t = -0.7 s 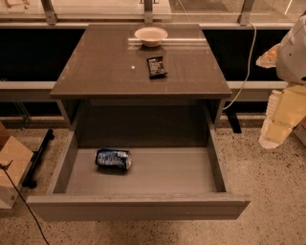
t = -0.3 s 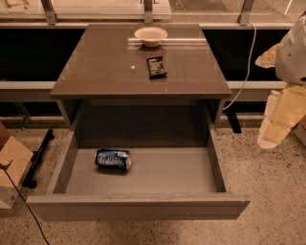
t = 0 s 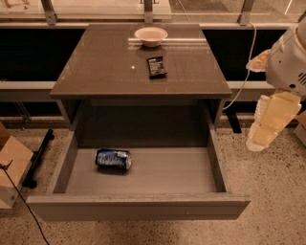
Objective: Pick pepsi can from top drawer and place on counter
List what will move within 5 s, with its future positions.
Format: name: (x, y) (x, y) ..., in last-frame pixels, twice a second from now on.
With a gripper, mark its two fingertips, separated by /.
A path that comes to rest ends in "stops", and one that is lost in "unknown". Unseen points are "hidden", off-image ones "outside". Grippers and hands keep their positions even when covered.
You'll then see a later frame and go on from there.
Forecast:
robot gripper: (254, 147)/(248, 67) (219, 156)/(219, 81) (190, 162)/(195, 95) (163, 168)/(174, 108) (141, 173)/(155, 118) (130, 174)/(146, 122) (122, 175)/(140, 125) (121, 177)/(136, 131) (117, 177)/(131, 138) (113, 175)/(124, 144) (111, 170)/(119, 148)

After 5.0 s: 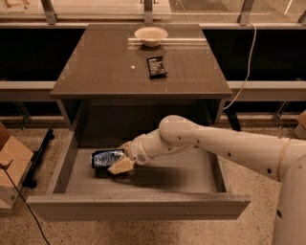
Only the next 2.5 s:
blue pepsi can: (109, 159) (114, 137) (118, 115) (121, 91) (119, 77) (115, 70)
robot gripper: (111, 170)/(119, 148) (117, 149)/(124, 126) (122, 128)/(130, 104) (125, 104)/(135, 81) (121, 89)/(132, 68) (117, 81)/(127, 62)

